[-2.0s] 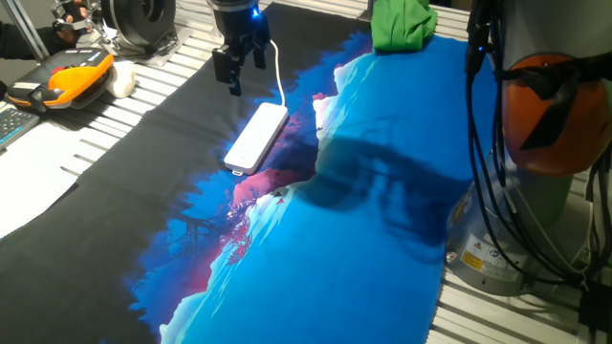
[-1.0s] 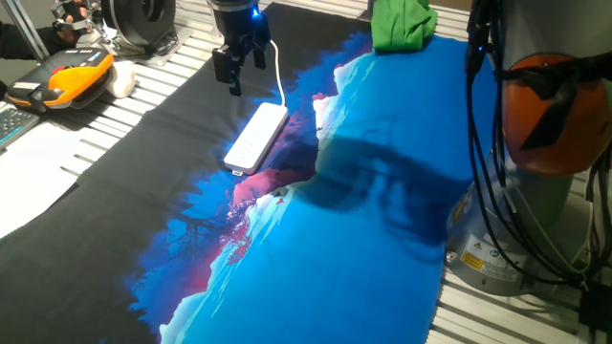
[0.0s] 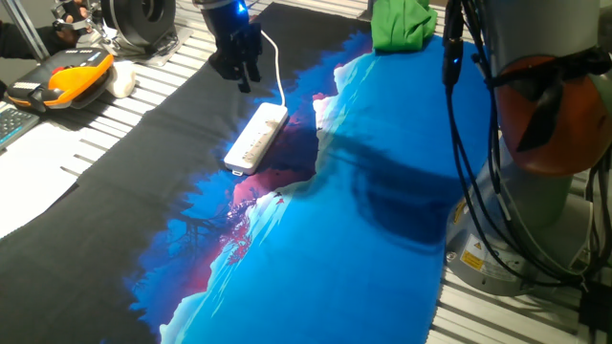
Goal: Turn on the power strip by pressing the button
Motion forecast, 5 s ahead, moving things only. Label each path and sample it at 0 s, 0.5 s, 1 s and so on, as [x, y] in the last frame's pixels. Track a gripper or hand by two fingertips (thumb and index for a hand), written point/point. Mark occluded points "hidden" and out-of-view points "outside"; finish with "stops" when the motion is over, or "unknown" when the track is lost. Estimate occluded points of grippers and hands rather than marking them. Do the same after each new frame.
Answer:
operator's hand: [70, 19]/[84, 11] [70, 19]/[85, 11] [69, 19]/[84, 11] [68, 19]/[84, 11] [62, 18]/[78, 10] [38, 11]/[50, 8] [28, 5]/[40, 1] [32, 6]/[45, 1] [33, 11]/[46, 5] [37, 13]/[51, 9] [38, 13]/[53, 9]
gripper: [248, 89]/[256, 81] [252, 85]/[252, 85] [252, 85]/[252, 85] [252, 85]/[252, 85] [252, 86]/[252, 86] [252, 85]/[252, 85] [252, 85]/[252, 85] [242, 91]/[242, 91] [242, 100]/[242, 100] [247, 108]/[247, 108] [248, 107]/[248, 107]

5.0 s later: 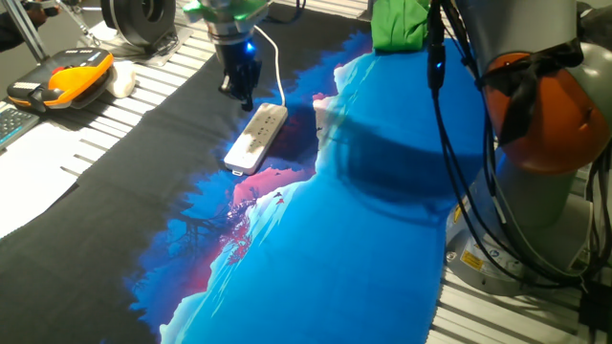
operator's hand: [38, 13]/[53, 9] [41, 15]/[56, 10] [42, 16]/[57, 13] [40, 19]/[55, 16] [29, 9]/[42, 5] [25, 4]/[37, 1] [26, 4]/[39, 1] [28, 5]/[42, 1] [30, 5]/[45, 1] stops
gripper: [248, 108]/[248, 108] [247, 108]/[247, 108] [250, 121]/[250, 121] [245, 122]/[245, 122] [245, 123]/[245, 123] [244, 123]/[244, 123] [243, 124]/[243, 124] [246, 124]/[246, 124] [249, 125]/[249, 125] [250, 128]/[250, 128] [251, 131]/[251, 131]

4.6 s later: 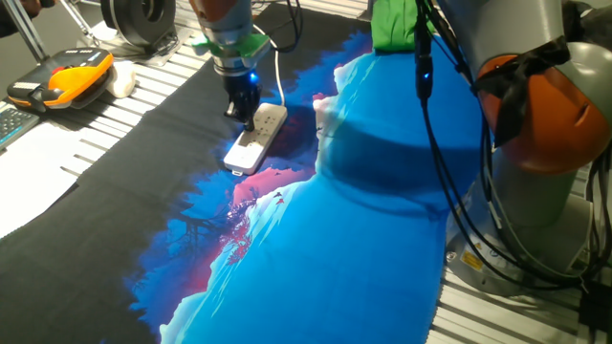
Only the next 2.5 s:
gripper: [250, 129]/[250, 129] [251, 132]/[251, 132] [254, 133]/[254, 133] [249, 119]/[249, 119] [256, 110]/[256, 110] [266, 113]/[266, 113]

